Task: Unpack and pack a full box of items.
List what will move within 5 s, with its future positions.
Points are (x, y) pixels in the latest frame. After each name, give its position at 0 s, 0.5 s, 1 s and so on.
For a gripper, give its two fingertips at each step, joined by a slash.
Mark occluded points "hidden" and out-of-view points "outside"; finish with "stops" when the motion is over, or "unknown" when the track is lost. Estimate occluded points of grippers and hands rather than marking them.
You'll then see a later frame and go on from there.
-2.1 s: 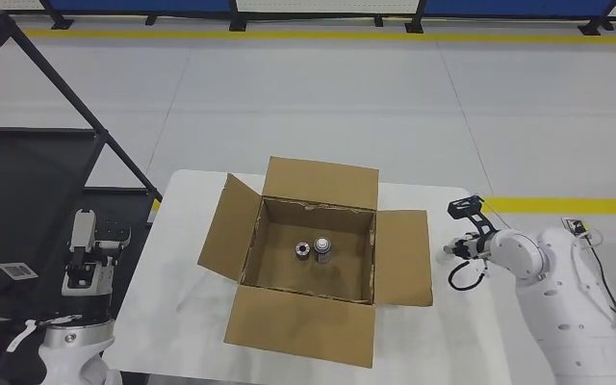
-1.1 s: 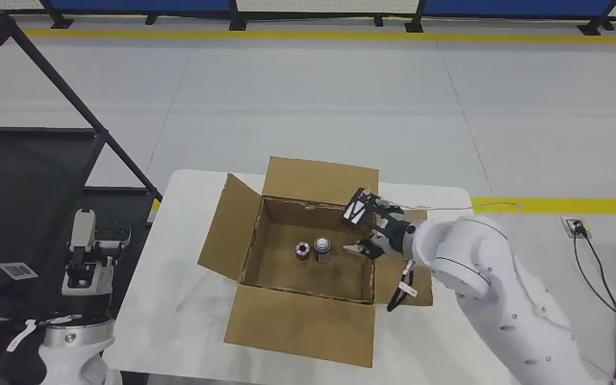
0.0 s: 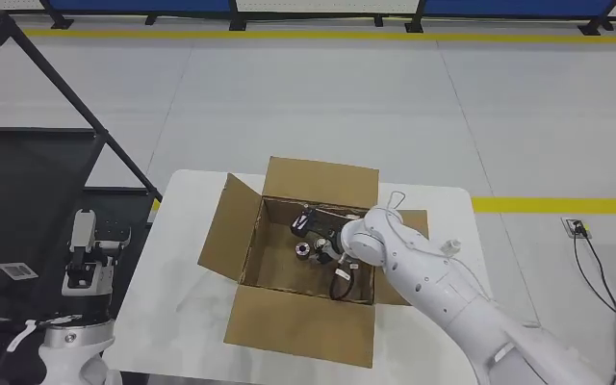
blue spray can: (322, 250) (325, 224) (405, 215) (433, 236) (444, 262) (450, 277) stops
robot's right gripper: (308, 264)/(326, 235) (312, 230)/(319, 219) (393, 211)/(406, 198) (464, 264)/(478, 257) (446, 278)/(458, 273) (444, 278)/(457, 272) (446, 267)/(475, 256) (425, 244)/(475, 213) (317, 269)/(341, 217) (288, 272)/(313, 232) (291, 260)/(304, 242)

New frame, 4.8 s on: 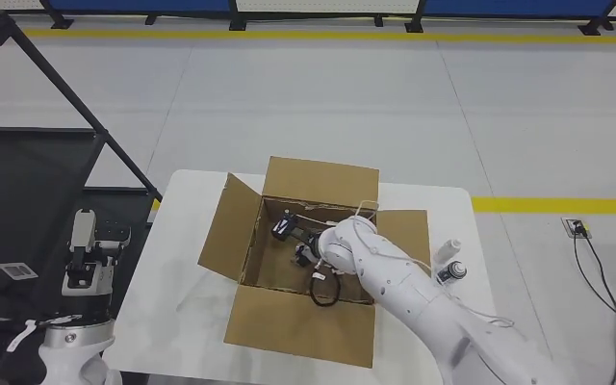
small metal cylinder: (302, 250) (298, 244) (301, 231) (356, 239) (429, 276) (455, 310) (452, 306) (449, 301) stops
robot's right gripper: (289, 265)/(308, 237) (291, 247)/(296, 240) (295, 235)/(298, 226) (346, 238)/(353, 228) (443, 281)/(454, 274) (446, 307)/(456, 303) (446, 299)/(455, 295) (442, 299)/(453, 295) (439, 292)/(469, 283) (457, 269)/(489, 257) (435, 269)/(459, 260)

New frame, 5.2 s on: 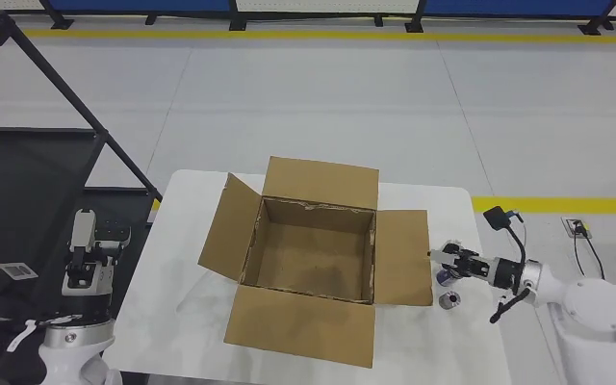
small metal cylinder: (449, 300) (449, 300) (449, 300) (449, 300) (449, 300) (449, 300) (447, 300) (444, 275) (422, 232) (327, 233) hidden
robot's right gripper: (429, 255)/(444, 253) (417, 246)/(423, 247) (408, 243)/(412, 244) (438, 258)/(473, 248) (446, 311)/(494, 296) (432, 308)/(477, 295) (438, 301)/(451, 298) (463, 275)/(472, 274) (421, 235)/(430, 231) (320, 232)/(329, 227) (294, 242)/(302, 237)

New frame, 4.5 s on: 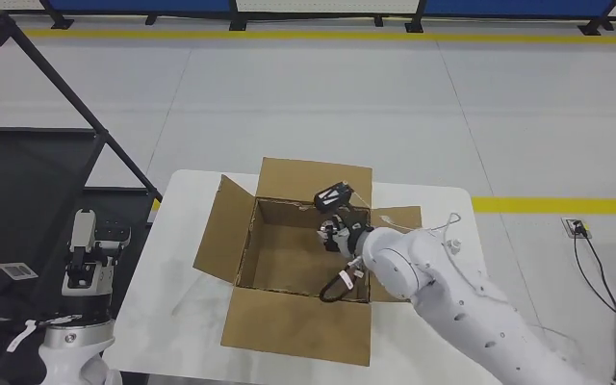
blue spray can: hidden hidden (450, 273) (450, 273) (450, 273) (450, 273) (450, 273) (450, 273) (455, 267) (467, 251) (416, 245)
small metal cylinder: (327, 233) hidden hidden hidden hidden (302, 247) stops
robot's right gripper: (320, 232)/(329, 227) (294, 242)/(302, 237) (293, 248)/(300, 243) (283, 259)/(313, 237) (278, 260)/(314, 231) (309, 256)/(353, 223) (436, 239)/(488, 235) (435, 269)/(485, 267) (441, 270)/(460, 269) (466, 253)/(480, 252) (418, 243)/(431, 238)

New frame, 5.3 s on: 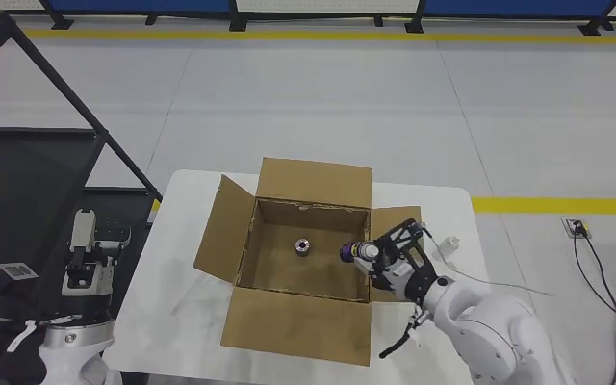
blue spray can: (359, 252) (324, 244) (325, 246) (330, 246) (337, 243) stops
white bottle: (446, 248) (446, 248) (446, 248) (446, 248) (446, 248) hidden (445, 248) (445, 248) (455, 227) (426, 214) (349, 245)
robot's right gripper: (356, 257)/(367, 249) (318, 245)/(328, 237) (319, 251)/(329, 243) (317, 253)/(336, 238) (322, 246)/(347, 227) (416, 207)/(475, 201) (431, 232)/(484, 233) (432, 243)/(464, 243) (453, 225)/(462, 225) (439, 204)/(449, 202) (340, 250)/(348, 243)

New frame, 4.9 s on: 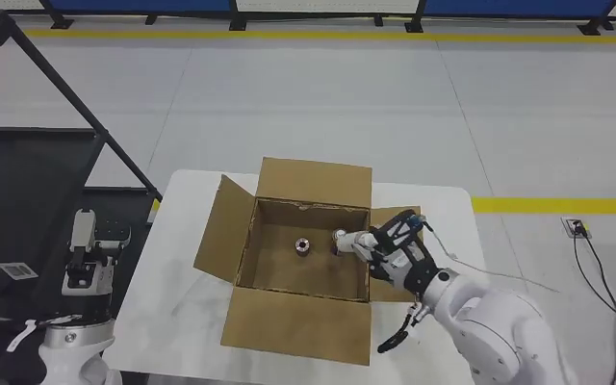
white bottle: (356, 242) (321, 259) stops
robot's left gripper: (113, 224)/(83, 213) (113, 224)/(83, 213) (113, 224)/(83, 213) (113, 224)/(83, 213) (110, 236)/(92, 217) (166, 235)/(173, 217) (206, 231)/(221, 218) (184, 224)/(195, 208) (184, 236)/(198, 218) (220, 237)/(239, 225) (252, 235)/(275, 220)
robot's right gripper: (355, 243)/(363, 236) (312, 258)/(319, 251) (308, 266)/(323, 251) (301, 274)/(335, 241) (315, 262)/(360, 230) (345, 235)/(386, 220) (414, 218)/(439, 236) (391, 235)/(419, 246) (377, 237)/(396, 240) (344, 225)/(360, 232) (336, 220)/(346, 232)

